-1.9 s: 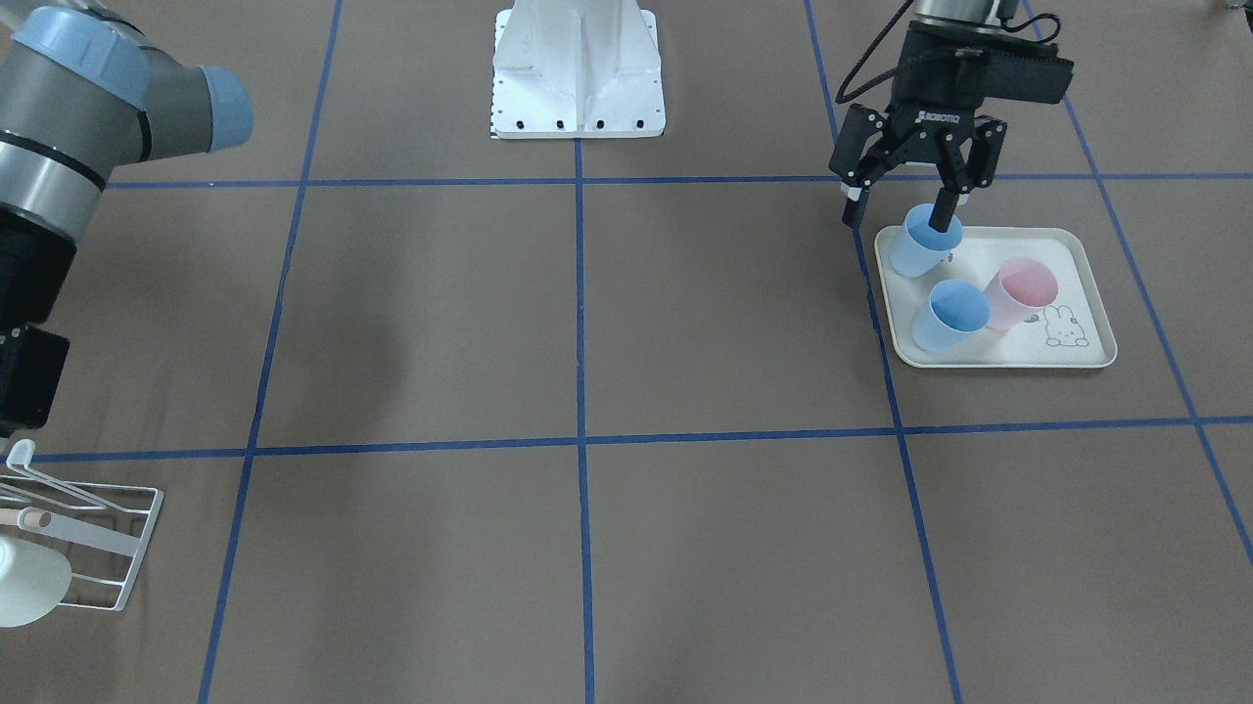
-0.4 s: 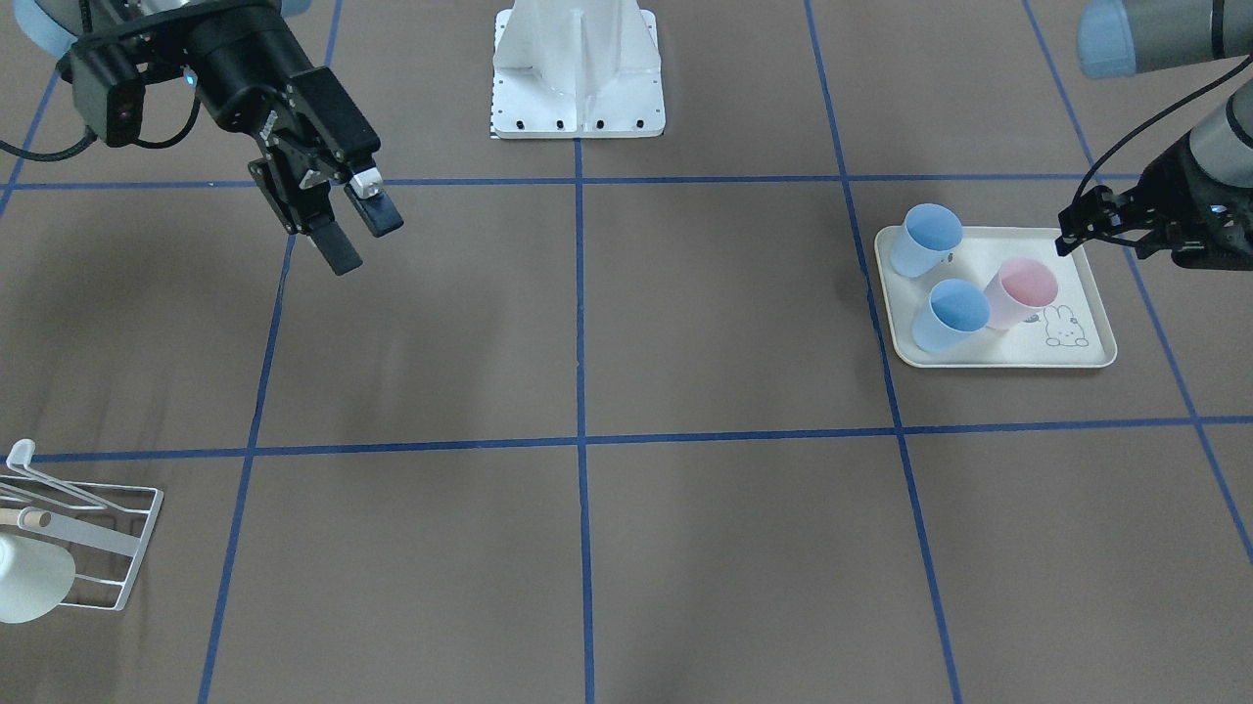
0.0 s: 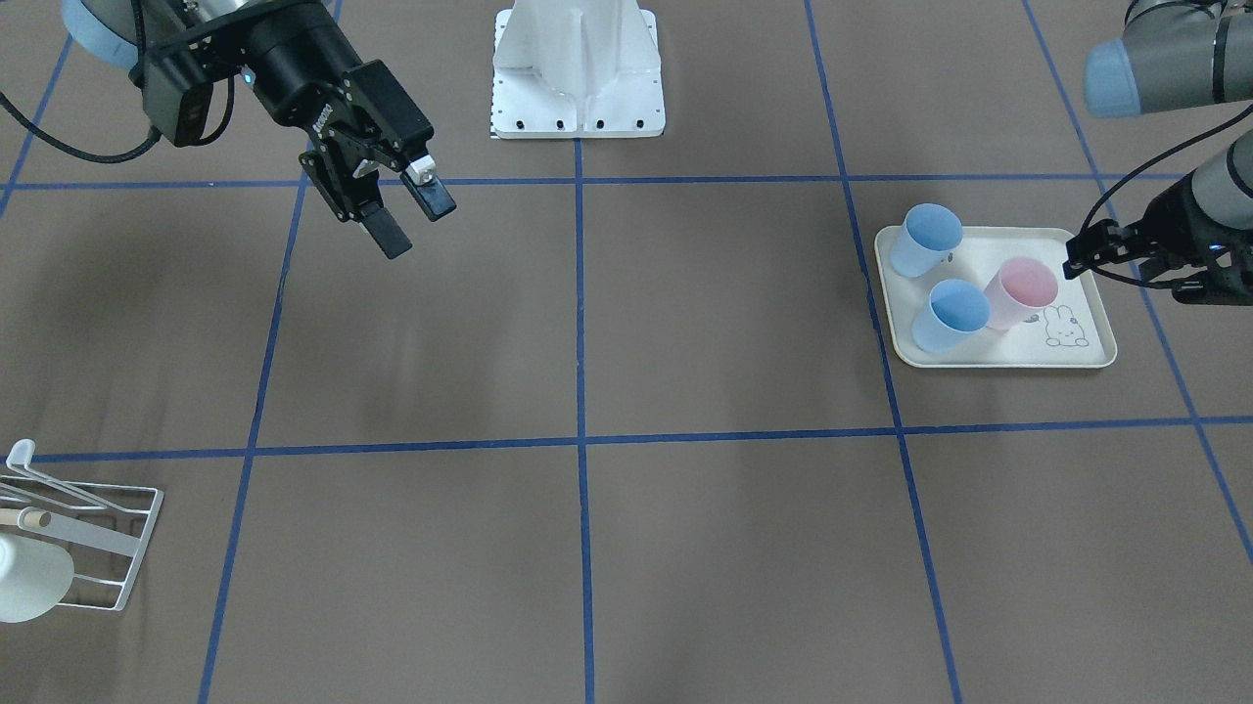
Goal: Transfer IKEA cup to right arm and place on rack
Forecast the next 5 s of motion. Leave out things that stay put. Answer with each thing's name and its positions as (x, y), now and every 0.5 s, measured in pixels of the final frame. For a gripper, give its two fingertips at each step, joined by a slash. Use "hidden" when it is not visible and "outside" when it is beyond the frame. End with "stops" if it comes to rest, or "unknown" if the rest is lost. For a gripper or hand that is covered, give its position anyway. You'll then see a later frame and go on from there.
pink cup: (1020, 293) (1020, 293) (1020, 293) (1020, 293) (1019, 293) (1045, 291) (1113, 286) (1176, 294) (1089, 309) (965, 325) (845, 277)
robot's left gripper: (1140, 274)/(1068, 272) (1139, 284)/(1070, 283) (1123, 293)/(1056, 292) (1098, 292)/(1033, 290) (1078, 289)/(1018, 287) (1058, 285)/(1053, 285) (1146, 273)/(1144, 273) (1222, 272)/(1220, 273) (1139, 296)/(1138, 297) (932, 293)/(931, 293) (824, 244)/(824, 244)
robot's right gripper: (446, 218)/(405, 254) (456, 216)/(414, 251) (461, 215)/(418, 250) (458, 218)/(416, 252) (457, 218)/(415, 252) (461, 220)/(419, 253) (469, 216)/(425, 250) (487, 205)/(444, 241) (499, 190)/(457, 229) (519, 152)/(490, 197) (523, 140)/(508, 190)

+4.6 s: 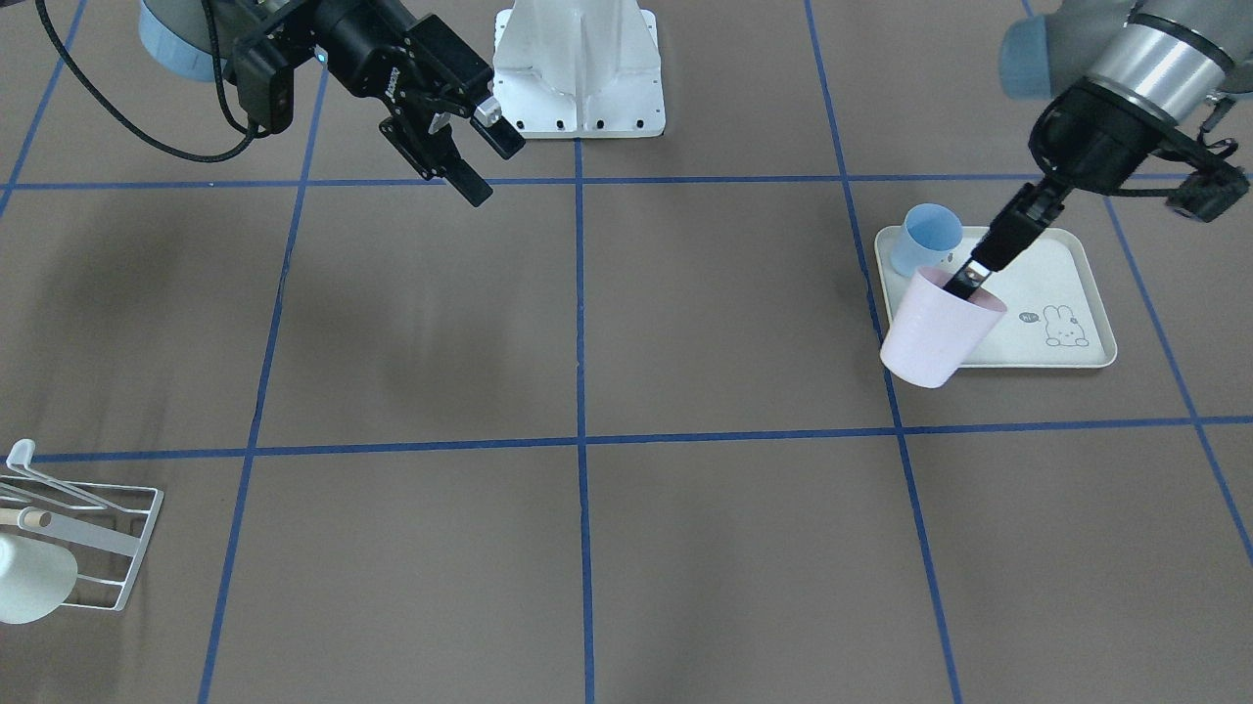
pink cup: (940, 329) (820, 264) (700, 199) (630, 166) (583, 147) (568, 140) (557, 136) (546, 148) (463, 225) (379, 301) hidden
robot's left gripper: (902, 284)/(902, 284) (803, 230)/(804, 230) (679, 174)/(680, 173) (614, 149)/(615, 148) (586, 137)/(587, 137) (569, 126)/(570, 125) (565, 127)/(565, 126) (568, 130)/(579, 117) (593, 146)/(610, 112) (681, 202)/(669, 148) (740, 224)/(708, 175)
robot's right gripper: (520, 147)/(495, 194) (526, 137)/(513, 188) (535, 135)/(523, 187) (553, 136)/(539, 188) (559, 140)/(546, 189) (563, 140)/(549, 189) (569, 154)/(558, 188) (558, 159)/(551, 197) (504, 202)/(494, 242) (404, 309)/(371, 339) (239, 386)/(186, 399)

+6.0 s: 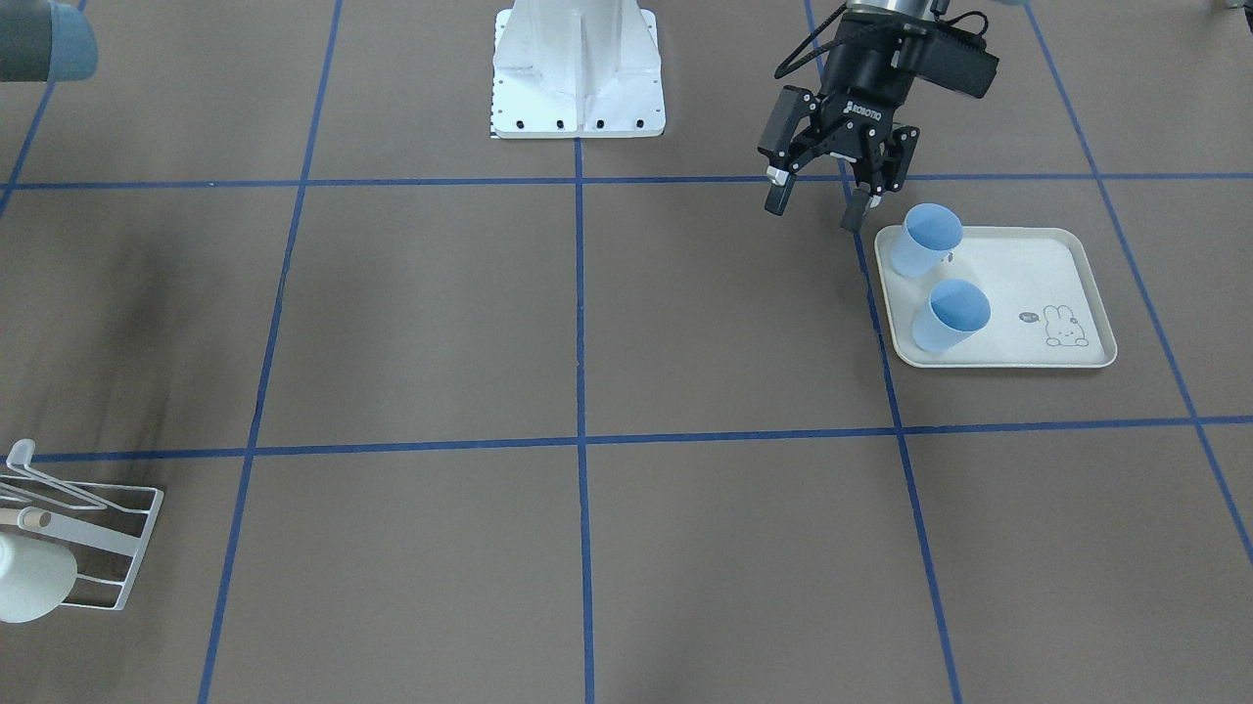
robot's left gripper: (853, 232)/(782, 217) (887, 228)/(812, 220) (893, 229)/(819, 221) (893, 228)/(819, 222) (893, 229)/(819, 222) (895, 230)/(821, 224) (895, 231)/(821, 225) (894, 230)/(821, 224) (893, 228)/(820, 222) (892, 227)/(819, 221) (893, 211)/(820, 201)

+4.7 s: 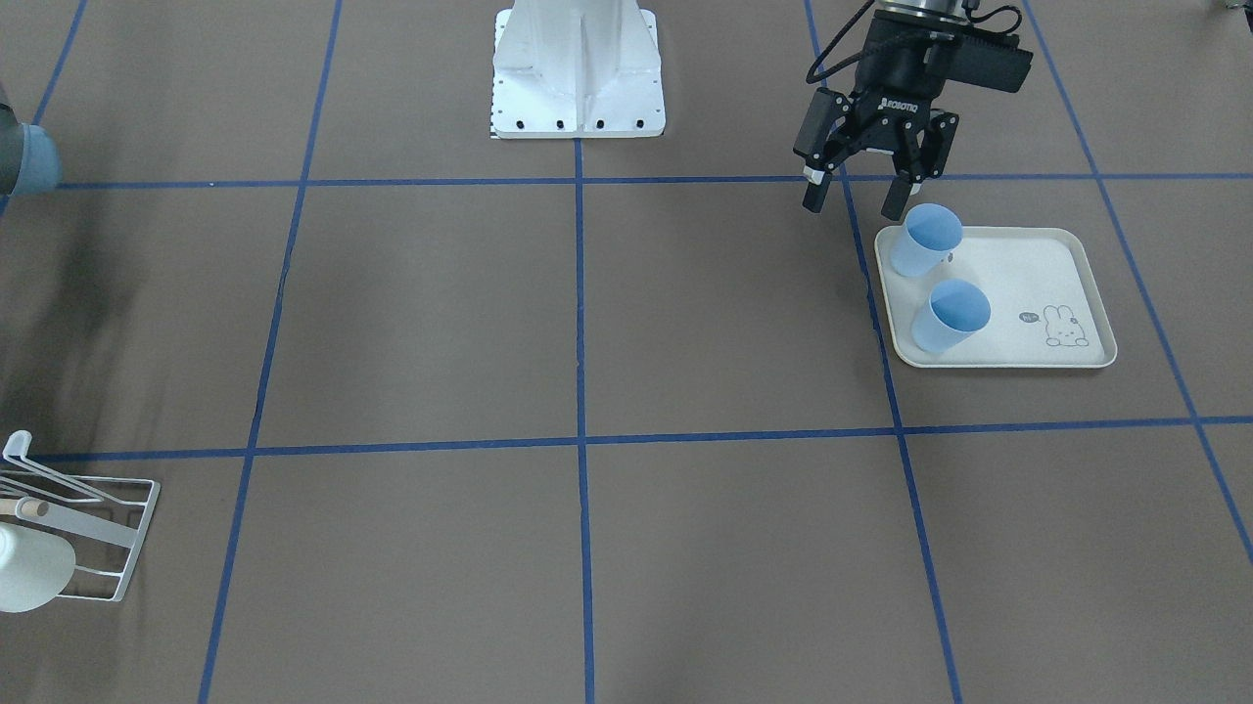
light blue cup: (926, 239) (926, 239) (926, 239) (926, 239) (926, 239) (926, 239) (926, 239) (930, 235) (936, 231) (942, 226) (1021, 191)
robot's left gripper: (888, 220)/(815, 212) (924, 214)/(850, 205) (1027, 230)/(946, 228) (1073, 223)/(993, 225) (1066, 225)/(996, 236) (1006, 229)/(946, 240) (1000, 220)/(941, 231) (990, 219)/(933, 230) (969, 223)/(931, 230) (955, 223)/(953, 223) (1054, 184)/(1052, 184)
robot's right gripper: outside outside outside outside (235, 319)/(182, 342) (358, 287)/(309, 308) (415, 271)/(364, 294) (420, 268)/(369, 292) (420, 268)/(369, 292) (416, 260)/(365, 285) (414, 252)/(364, 280)

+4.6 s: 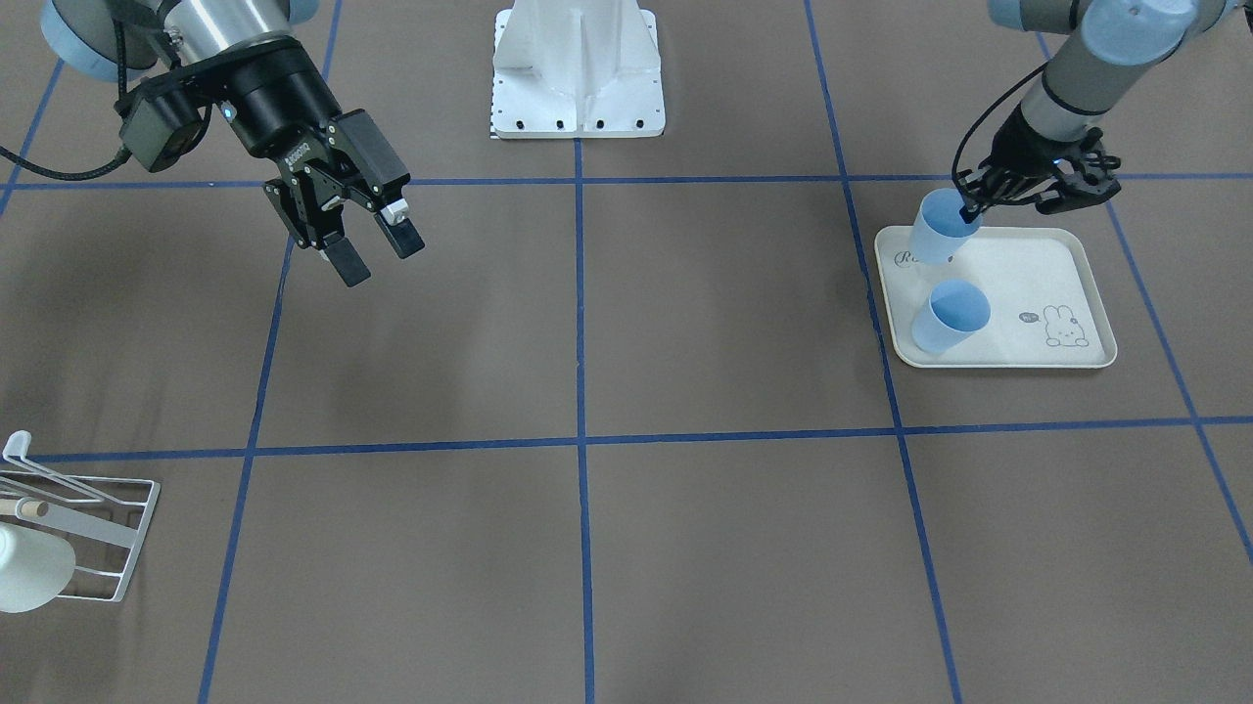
light blue cup: (944, 225) (1023, 192) (983, 225) (944, 259) (841, 218) (731, 165) (663, 138) (611, 123) (586, 129) (561, 134) (548, 131)
robot's left gripper: (968, 219)/(966, 219) (1060, 172)/(1057, 173) (1029, 169)/(1027, 169) (964, 241)/(963, 242) (865, 234)/(866, 233) (721, 163)/(722, 162) (633, 124)/(634, 123) (588, 141)/(589, 140) (574, 140)/(575, 139) (564, 139)/(565, 138) (554, 139)/(554, 138)
robot's right gripper: (415, 256)/(365, 283) (414, 253)/(364, 279) (427, 248)/(377, 274) (477, 208)/(436, 241) (502, 156)/(480, 200) (513, 136)/(499, 188) (519, 133)/(506, 184) (525, 134)/(510, 184) (540, 133)/(523, 182) stops

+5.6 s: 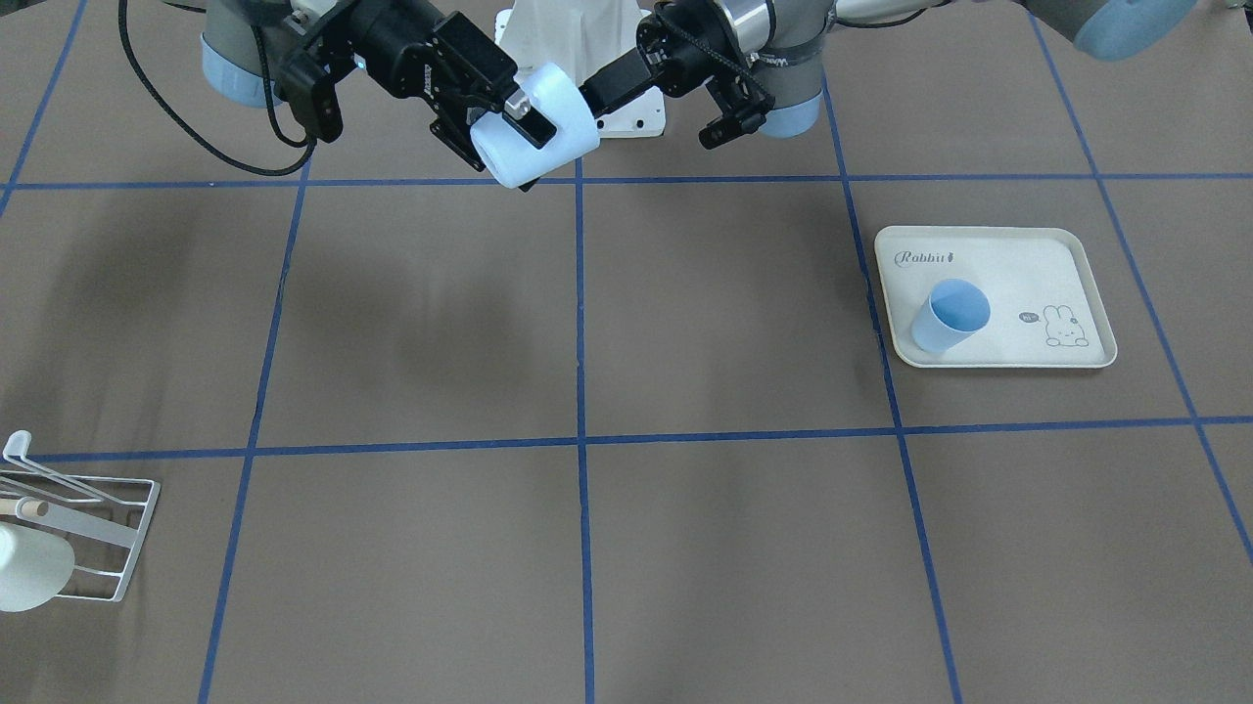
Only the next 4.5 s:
light blue cup: (535, 125) (522, 132) (464, 158) (283, 237) (102, 315) hidden hidden hidden hidden hidden
robot's left gripper: (542, 131)/(543, 129) (543, 136)/(551, 111) (556, 141)/(565, 99) (586, 187)/(570, 139) (637, 233)/(595, 192) (714, 220)/(646, 196) (855, 246)/(780, 240) (907, 251)/(831, 248) stops
robot's right gripper: (550, 142)/(535, 183) (548, 147)/(536, 183) (475, 195)/(465, 230) (259, 299)/(237, 328) (69, 358)/(19, 368) outside outside outside outside outside

